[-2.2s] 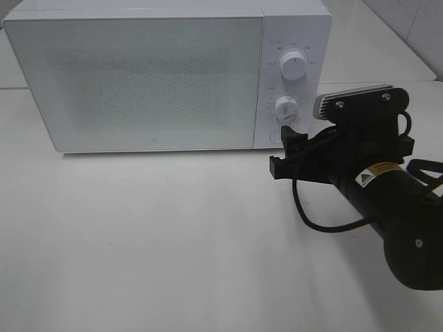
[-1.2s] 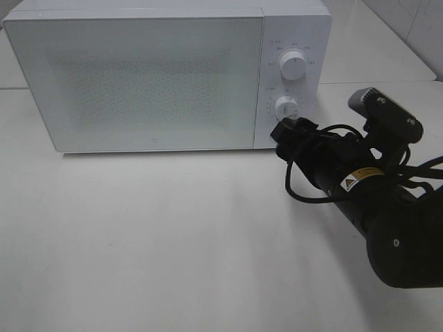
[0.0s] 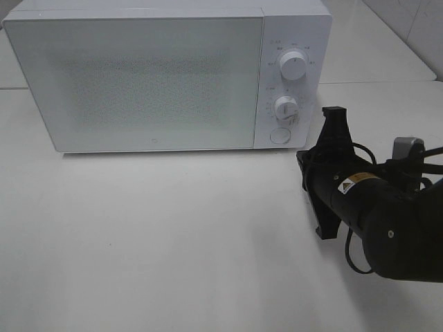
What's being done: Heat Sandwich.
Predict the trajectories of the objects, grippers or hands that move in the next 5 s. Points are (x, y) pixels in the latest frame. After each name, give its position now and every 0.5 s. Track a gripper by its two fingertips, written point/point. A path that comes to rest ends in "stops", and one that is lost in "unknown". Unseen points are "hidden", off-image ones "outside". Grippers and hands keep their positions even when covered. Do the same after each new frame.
white microwave door: (144, 84) (144, 84) (144, 84) (144, 84) (144, 84) (144, 84) (136, 96) (115, 127) (101, 140) (89, 149) (77, 159)
black robot gripper: (300, 153)/(302, 160) (291, 143)/(292, 150) (282, 135)/(283, 141) (277, 134)/(278, 140) (277, 134)/(278, 140) (276, 133)/(278, 138) (276, 131)/(277, 137) (275, 131)/(276, 136) (273, 129)/(274, 134) (270, 126)/(272, 131) (268, 123)/(269, 129)

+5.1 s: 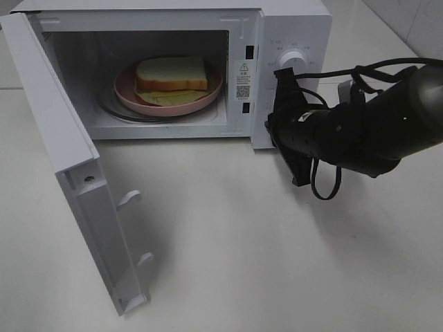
black robot gripper: (267, 122)/(269, 128) (251, 151)/(260, 158) (233, 177)/(253, 189) (275, 192)/(300, 194) (314, 190)/(330, 183) (317, 187)/(319, 193) (316, 178)/(309, 191) (307, 163)/(298, 176) (282, 153)/(274, 166) (246, 140)/(240, 156) (211, 127)/(205, 145)

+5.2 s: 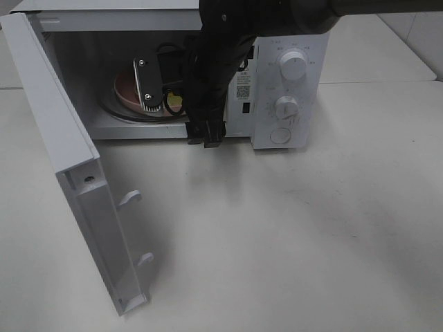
pink plate: (168, 88) (168, 88) (168, 88) (168, 88) (168, 91) (168, 94) (167, 97) (164, 101) (161, 104) (183, 117) (205, 129)
sandwich: (172, 81) (172, 81) (172, 81) (172, 81) (172, 84) (172, 86) (170, 89) (167, 93) (164, 97) (187, 109) (210, 121)
black robot gripper: (197, 122)/(191, 140) (193, 117)/(189, 134) (190, 111)/(188, 128) (188, 107)/(187, 122) (191, 110)/(190, 122) (194, 113)/(193, 122) (196, 117)/(195, 124) (198, 122)/(197, 128) (201, 126)/(199, 133) (229, 138)/(227, 146) (257, 150)/(255, 158)

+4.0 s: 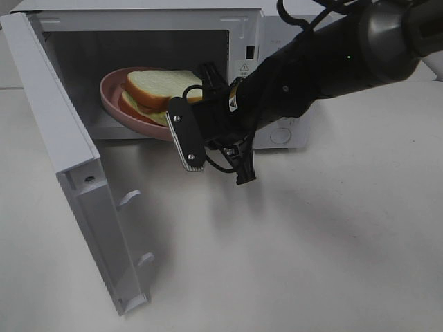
pink plate: (161, 104) (183, 117) (205, 129) (236, 139) (291, 151) (347, 160) (386, 156) (421, 149) (439, 144) hidden hidden
sandwich: (164, 97) (187, 109) (210, 121) (243, 130) (299, 140) (356, 149) (393, 146) (426, 140) hidden hidden hidden
black robot gripper: (201, 126)/(199, 133) (229, 138)/(227, 146) (257, 150)/(255, 158) (290, 165)/(288, 175) (344, 186)/(344, 196) (402, 195)/(402, 206) outside outside outside outside outside

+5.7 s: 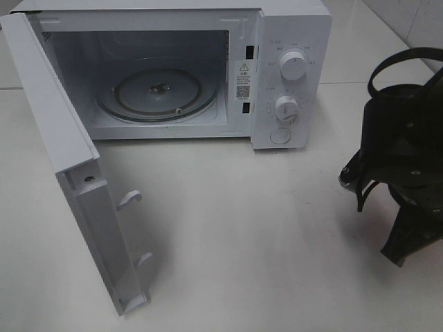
black robot gripper: (437, 207)/(436, 217) (439, 206)/(437, 216) (438, 209)/(436, 219) (431, 233)/(427, 243) (429, 235)/(423, 247) (428, 225)/(415, 241) (426, 214)/(408, 226) outside outside outside outside

